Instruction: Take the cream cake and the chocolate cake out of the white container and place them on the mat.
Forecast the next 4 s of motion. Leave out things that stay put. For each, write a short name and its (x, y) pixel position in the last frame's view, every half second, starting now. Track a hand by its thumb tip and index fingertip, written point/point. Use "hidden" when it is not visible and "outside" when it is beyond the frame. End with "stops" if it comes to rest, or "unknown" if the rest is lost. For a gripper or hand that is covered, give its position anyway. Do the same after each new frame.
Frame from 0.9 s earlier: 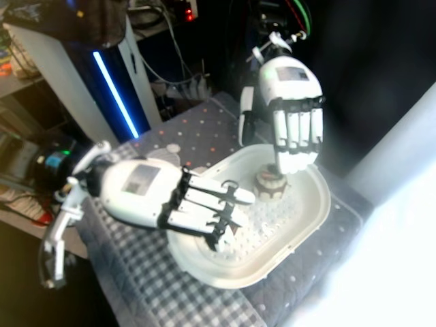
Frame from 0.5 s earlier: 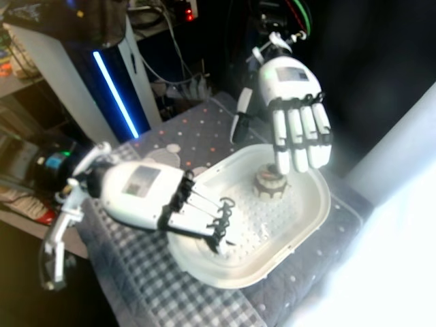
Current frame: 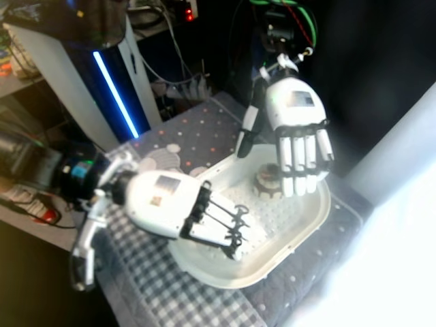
cream cake with chocolate drizzle: (270, 183) (270, 183) (270, 182) (270, 177) (268, 158) (247, 122) (221, 114) (214, 122) (206, 129)
brown chocolate cake: hidden hidden hidden hidden hidden (171, 176) (142, 163) (139, 162) (136, 161)
left robot hand: (210, 198)/(260, 225) (215, 204)/(266, 235) (216, 214)/(242, 231) (215, 213)/(231, 227) (200, 196)/(218, 210) (164, 163)/(188, 176) (138, 149)/(158, 162) (136, 148)/(156, 163) (133, 146)/(154, 164)
right robot hand: (240, 157)/(287, 196) (243, 167)/(281, 208) (255, 176)/(279, 207) (257, 178)/(278, 197) (255, 163)/(276, 176) (236, 129)/(251, 138) (209, 117)/(218, 129) (200, 116)/(214, 136) (191, 115)/(211, 143)

